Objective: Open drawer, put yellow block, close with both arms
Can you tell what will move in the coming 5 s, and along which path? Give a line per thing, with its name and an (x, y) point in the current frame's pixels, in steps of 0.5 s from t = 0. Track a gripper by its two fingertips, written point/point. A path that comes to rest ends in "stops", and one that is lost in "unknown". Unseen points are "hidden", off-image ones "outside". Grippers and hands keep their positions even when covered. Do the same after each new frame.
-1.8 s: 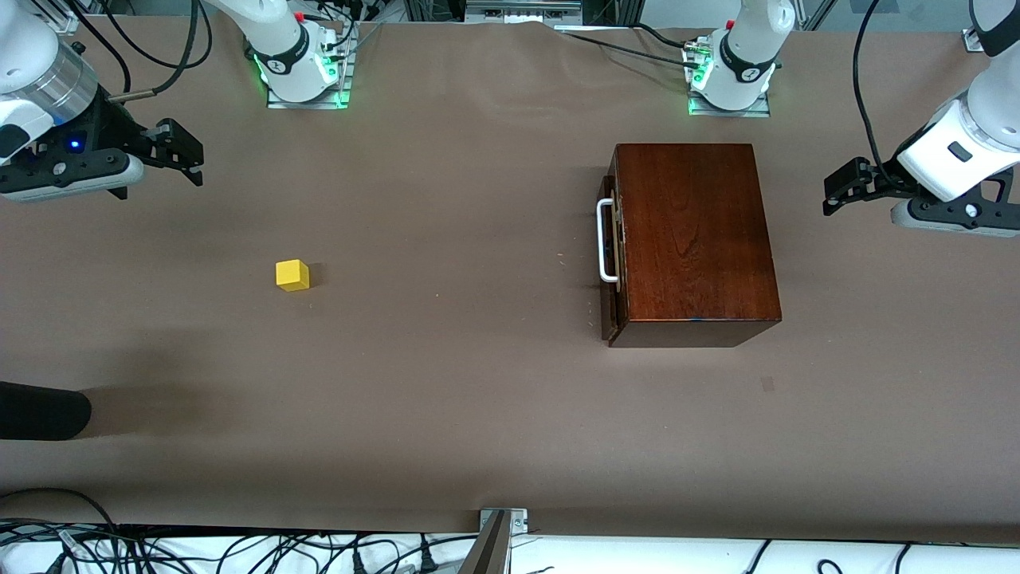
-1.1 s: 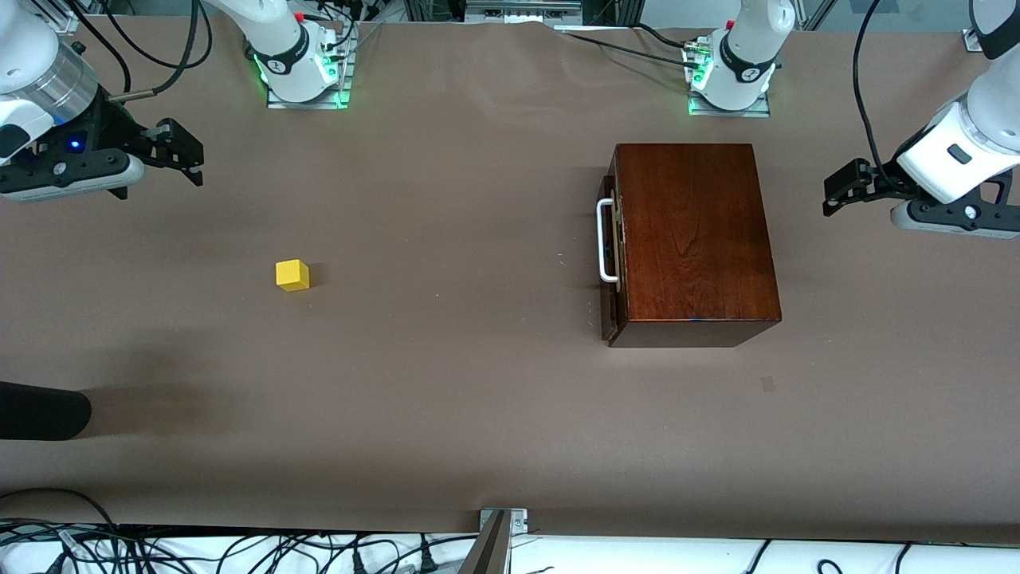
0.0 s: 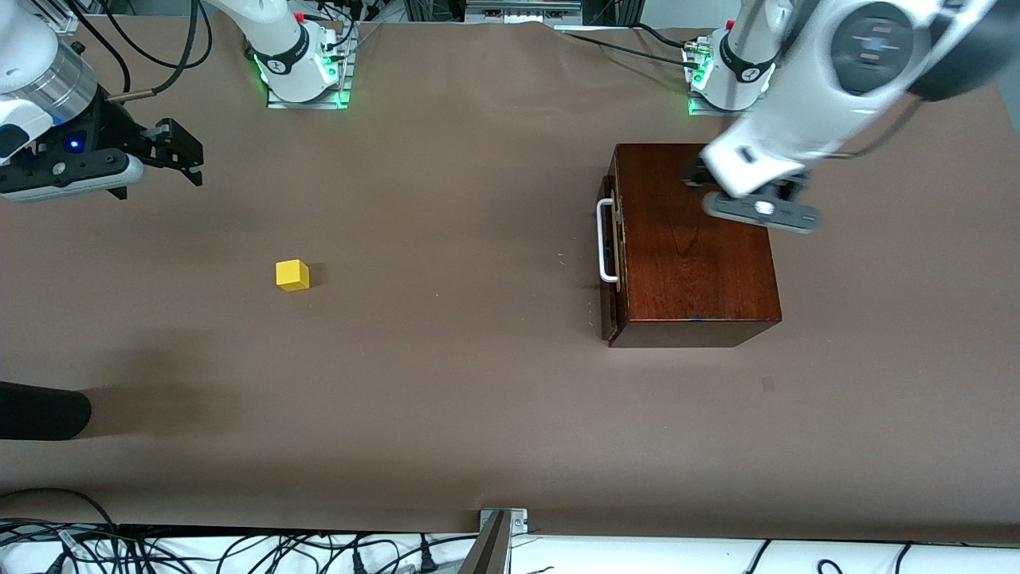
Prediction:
wooden drawer with white handle: (682, 242) (682, 242) (682, 242) (682, 242) (682, 242) (682, 242) (682, 242) (679, 242) (667, 242) (646, 242) (626, 242)
robot's left gripper: (695, 183)/(754, 194) (588, 201)/(641, 203) (563, 218)/(611, 219) (561, 223)/(605, 221) (563, 230)/(605, 229) (565, 240)/(607, 236) (572, 245)/(615, 241) (568, 243)/(610, 238) (539, 246)/(581, 243) (503, 240)/(546, 239) (495, 234)/(540, 233)
robot's right gripper: (128, 193)/(197, 182) (128, 193)/(197, 182) (128, 193)/(196, 182) (128, 193)/(197, 182) (128, 193)/(197, 182) (128, 193)/(197, 182) (128, 194)/(196, 182) (128, 194)/(196, 182) (128, 194)/(196, 182) (131, 203)/(200, 191) (165, 222)/(227, 209)

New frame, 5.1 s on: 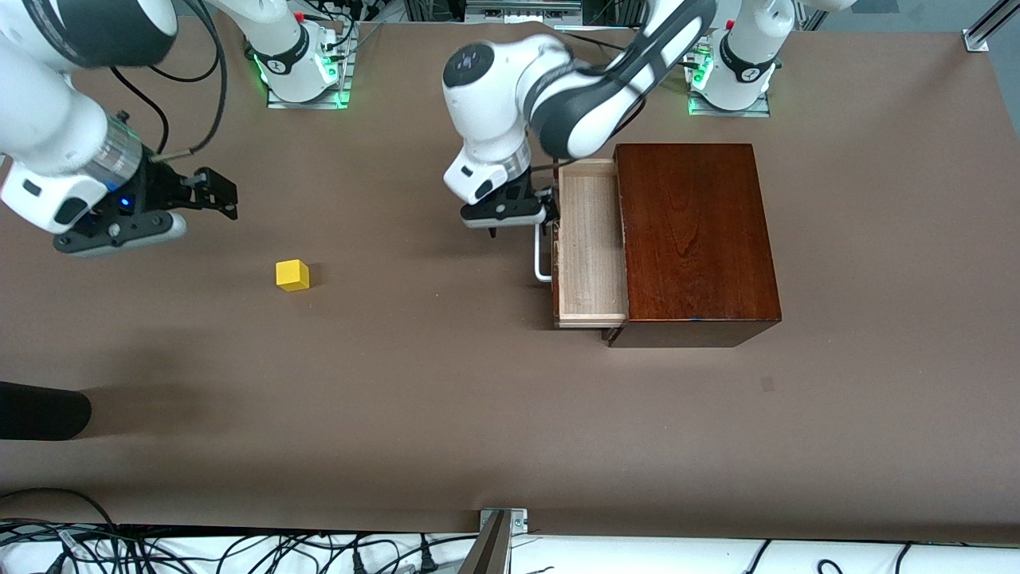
yellow block: (292, 274) (292, 274) (292, 274) (292, 274) (292, 274) (295, 283) (338, 281) (435, 251) (531, 222) (581, 210) (577, 216)
robot's left gripper: (501, 229)/(548, 225) (618, 240)/(677, 243) (767, 230)/(829, 239) (811, 215)/(874, 221) (807, 201)/(870, 207) stops
robot's right gripper: (171, 227)/(232, 215) (209, 255)/(261, 243) (246, 279)/(291, 269) (261, 278)/(303, 270) (269, 282)/(305, 275) (272, 291)/(297, 285) (323, 288)/(350, 274) (475, 258)/(493, 234) (569, 218)/(576, 193) (585, 219)/(587, 196) (580, 228)/(579, 206)

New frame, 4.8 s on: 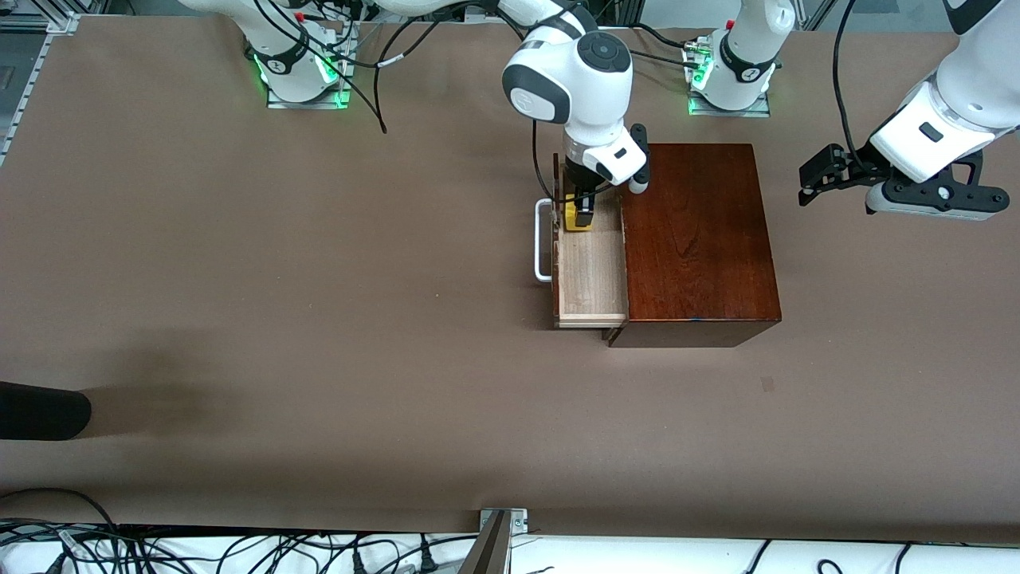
yellow block: (577, 215) (577, 216) (577, 217) (577, 217) (577, 217) (577, 217) (593, 217) (610, 217) hidden hidden hidden
wooden drawer with white handle: (620, 242) (620, 242) (620, 242) (620, 242) (620, 242) (620, 242) (638, 242) (667, 242) (682, 242) stops
robot's left gripper: (808, 196)/(872, 203) (807, 190)/(870, 196) (809, 184)/(873, 198) (790, 132)/(827, 179) (629, 121)/(635, 174) (514, 178)/(511, 222) (541, 207)/(538, 249) (597, 210)/(599, 254) (590, 213)/(594, 261) (714, 219)/(739, 274) (804, 276)/(863, 301)
robot's right gripper: (581, 226)/(581, 204) (579, 230)/(578, 208) (590, 231)/(590, 193) (485, 254)/(511, 203) (294, 273)/(346, 223) (182, 207)/(244, 172) (172, 182)/(235, 168) (133, 189)/(197, 181) (122, 191)/(187, 184) (132, 195)/(196, 187) (131, 195)/(195, 188)

